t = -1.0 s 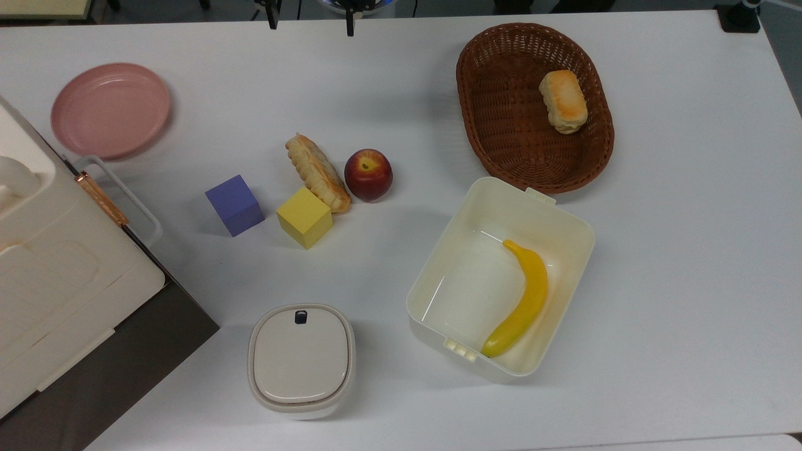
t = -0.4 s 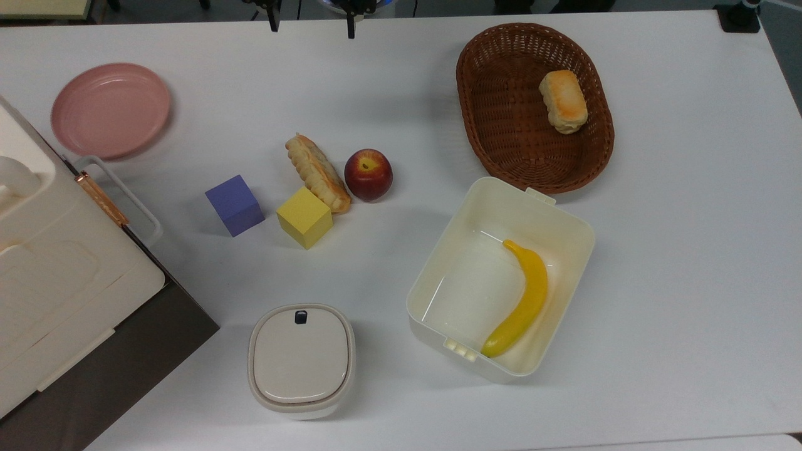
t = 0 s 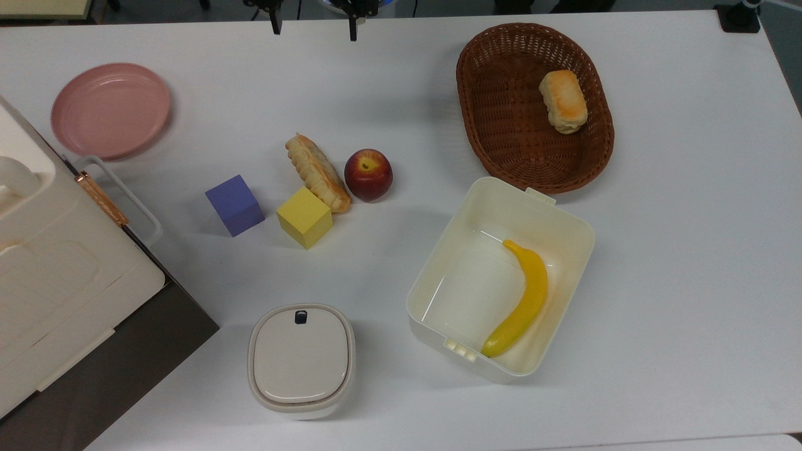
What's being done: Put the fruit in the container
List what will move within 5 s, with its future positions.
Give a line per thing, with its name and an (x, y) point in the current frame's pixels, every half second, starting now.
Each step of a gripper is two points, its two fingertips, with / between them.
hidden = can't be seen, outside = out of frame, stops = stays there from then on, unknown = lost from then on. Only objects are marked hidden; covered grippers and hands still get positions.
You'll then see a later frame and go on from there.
red apple: (368, 174) (368, 174) (368, 174) (368, 174) (368, 174) (366, 175) (372, 177) (400, 174) (461, 195) (482, 228) (495, 281)
gripper: (282, 30)/(351, 36) (318, 72)/(382, 72) (329, 118)/(387, 116) (341, 156)/(395, 152) (342, 164)/(395, 161) (345, 169)/(389, 166) (348, 169)/(394, 166) (366, 168)/(419, 166) (441, 183)/(497, 175) (457, 223)/(511, 214) (455, 221)/(518, 210)

